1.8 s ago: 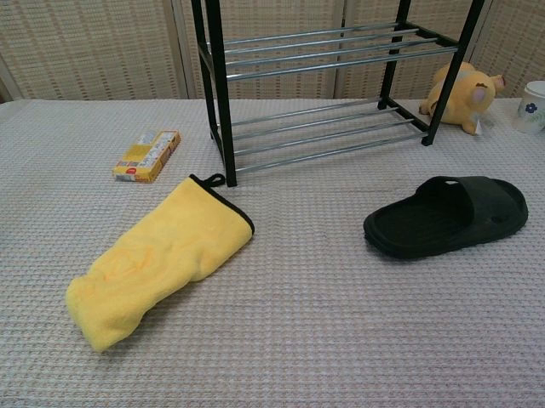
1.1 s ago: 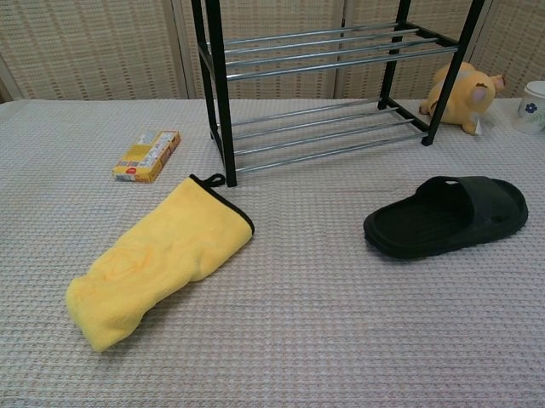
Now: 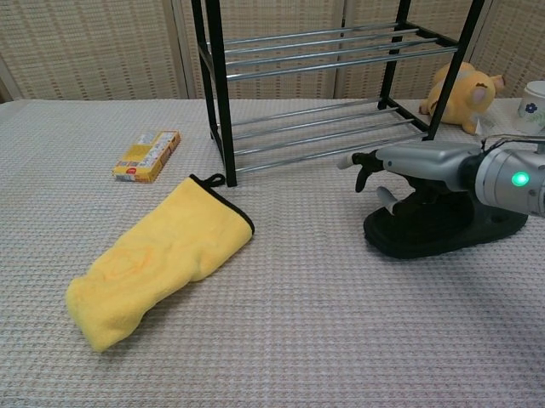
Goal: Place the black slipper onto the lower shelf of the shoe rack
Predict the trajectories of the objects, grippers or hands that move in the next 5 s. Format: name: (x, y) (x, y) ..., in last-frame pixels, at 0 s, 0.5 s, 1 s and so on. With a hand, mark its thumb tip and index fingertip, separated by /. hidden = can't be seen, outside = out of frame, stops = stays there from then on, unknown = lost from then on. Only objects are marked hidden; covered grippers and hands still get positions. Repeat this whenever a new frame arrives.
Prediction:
black slipper: (448, 218) (448, 218) (464, 221) (478, 224) (478, 224) (478, 224) (453, 230) (438, 234) stops
five-fingered robot hand: (380, 189)/(339, 166) (375, 211)/(341, 201) (415, 222)/(374, 208) (466, 215)/(419, 193) (541, 148)/(494, 110) outside (457, 175)/(424, 153) (452, 191)/(411, 139) (490, 242)/(409, 167) (512, 276)/(404, 216) (500, 287)/(387, 250)

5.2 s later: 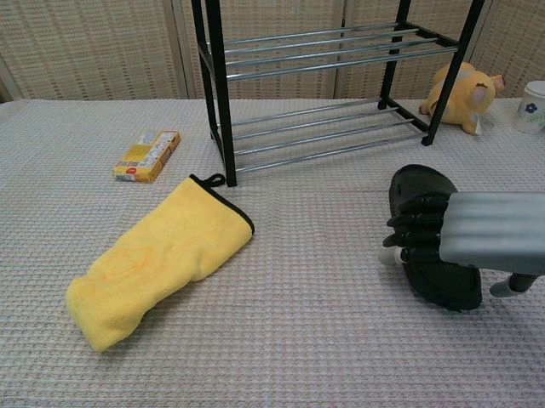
black slipper: (435, 235) (431, 231) (409, 196) (362, 161) (324, 147) (295, 143) (293, 142) (292, 139) (294, 140) (296, 135) (296, 131)
five-fingered robot hand: (491, 292)/(380, 257) (471, 287)/(384, 259) (450, 247)/(374, 224) (404, 203)/(330, 190) (364, 184)/(297, 179) (332, 176)/(269, 176) (327, 161)/(261, 161) (329, 160)/(258, 158) (332, 175)/(265, 176) (338, 170)/(276, 170) (333, 158)/(272, 156)

